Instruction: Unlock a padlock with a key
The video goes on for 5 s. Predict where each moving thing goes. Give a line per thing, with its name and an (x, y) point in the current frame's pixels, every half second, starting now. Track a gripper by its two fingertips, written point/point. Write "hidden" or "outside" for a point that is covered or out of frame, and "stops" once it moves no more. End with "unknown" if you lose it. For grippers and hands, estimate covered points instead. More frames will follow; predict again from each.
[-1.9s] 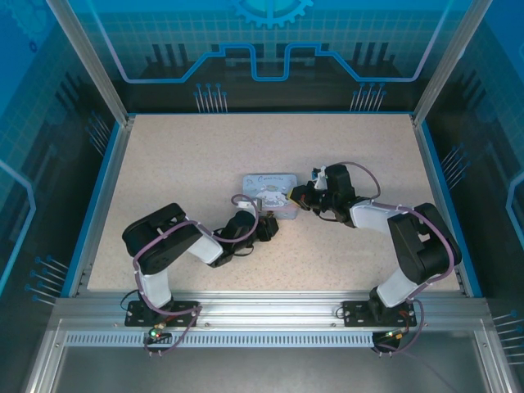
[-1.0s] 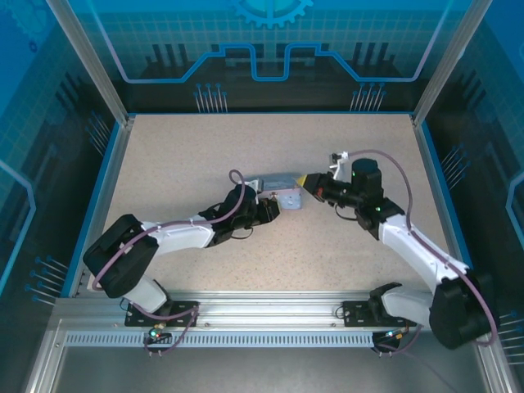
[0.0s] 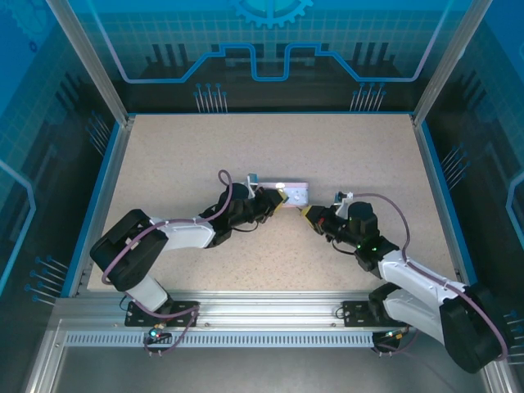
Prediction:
small silver key: (300, 210) (299, 205) (296, 201) stops
robot's right gripper: (304, 208)/(304, 208) (303, 204)/(304, 205) (299, 199)/(299, 199) stops

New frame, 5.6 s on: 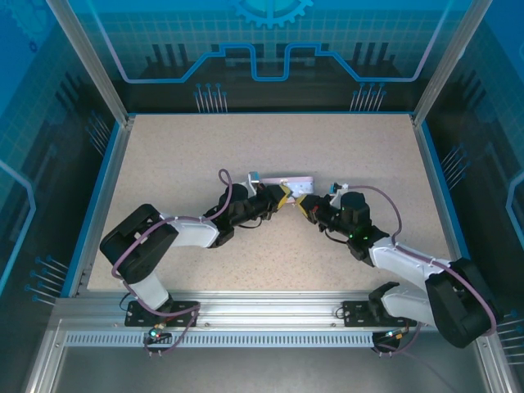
robot's right gripper: (299, 197)/(299, 198) (299, 197)/(299, 197) (299, 195)/(299, 196) (297, 194)/(297, 194) (295, 193)/(295, 193) (294, 191)/(294, 191) (293, 190)/(293, 190) (294, 190)/(294, 190) (291, 189)/(291, 190) (292, 189)/(292, 189) (299, 187)/(299, 187)

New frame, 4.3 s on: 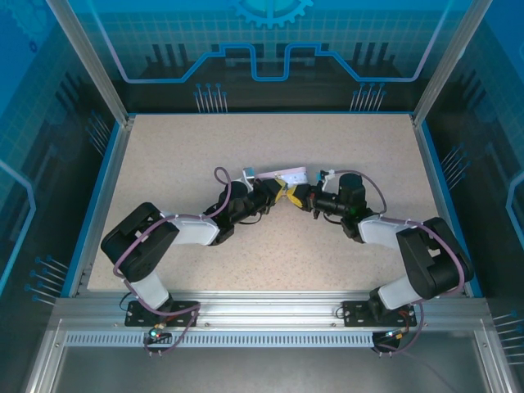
robot's right gripper: (288, 189)/(288, 190) (299, 186)/(299, 187) (301, 190)/(301, 191) (298, 193)/(298, 193) (296, 192)/(296, 192) (296, 191)/(296, 191) (294, 191)/(294, 191) (295, 190)/(295, 190) (293, 188)/(293, 189) (292, 187)/(292, 187) (289, 185)/(289, 185)

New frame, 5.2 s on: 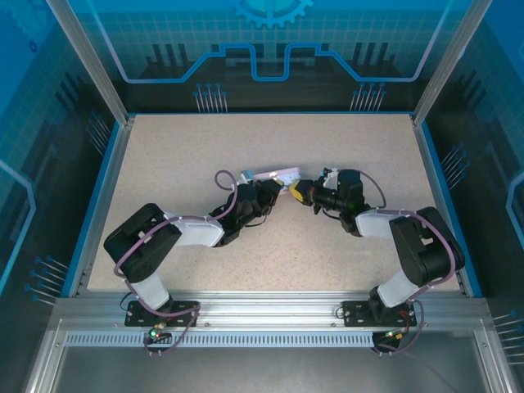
light blue and pink tin box: (274, 183) (275, 183) (272, 182) (268, 179) (266, 181) (263, 180) (265, 182) (268, 184) (272, 187) (276, 186) (279, 185)
small blue padlock: (281, 184) (282, 185) (278, 183) (274, 181) (272, 182) (268, 185) (270, 187) (274, 190) (277, 192) (280, 193) (282, 193)
small silver key: (288, 188) (287, 188) (283, 185) (279, 182) (277, 184) (274, 187) (277, 190) (281, 193) (285, 196) (287, 197) (290, 198)
robot's right gripper: (291, 184)/(291, 185) (289, 184)/(289, 185) (284, 181)/(284, 181) (279, 177)/(279, 178) (278, 181)/(278, 181) (272, 178)/(275, 183) (271, 180)/(278, 191) (291, 197)/(303, 202) (299, 190)/(308, 190) (290, 191)/(296, 197) (292, 191)/(296, 197)

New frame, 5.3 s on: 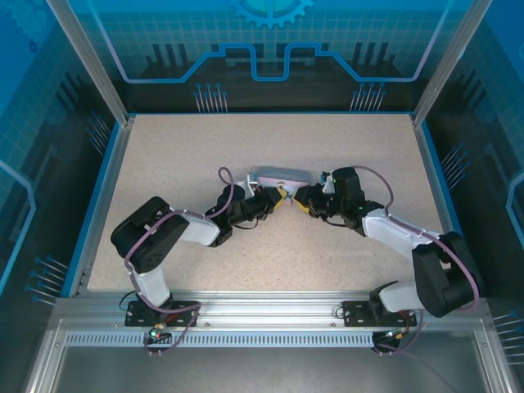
robot's right gripper: (293, 194)/(297, 199) (291, 189)/(293, 193) (291, 191)/(291, 191) (286, 189)/(286, 190) (284, 189)/(285, 189) (281, 184)/(286, 197) (295, 188)/(305, 191) (288, 202)/(298, 195) (286, 201)/(295, 194) (285, 202)/(294, 194) (288, 196)/(288, 196)

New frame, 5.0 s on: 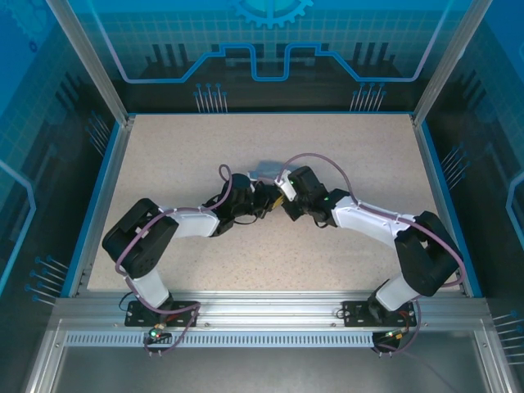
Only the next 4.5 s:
light blue and pink tin box: (282, 181) (281, 182) (277, 184) (273, 179) (267, 175) stops
small blue padlock: (282, 194) (282, 194) (273, 208) (268, 205) (275, 201) (275, 201) (275, 201) (273, 201) stops
small silver key: (287, 200) (287, 201) (278, 214) (269, 213) (276, 210) (276, 210) (276, 210) (273, 210) (271, 210) (268, 213)
robot's left gripper: (282, 192)/(282, 191) (282, 192)/(283, 190) (273, 207)/(274, 206) (266, 216)/(279, 206) (247, 210)/(266, 200) (235, 206)/(257, 196) (229, 190)/(251, 179) (232, 189)/(254, 178) stops
robot's right gripper: (288, 196)/(288, 196) (284, 199)/(295, 194) (281, 206)/(291, 207) (280, 196)/(289, 198) (287, 177)/(297, 181) (291, 203)/(300, 206) (279, 206)/(287, 207) (274, 199)/(280, 200) (273, 200)/(278, 201) (268, 200)/(275, 201)

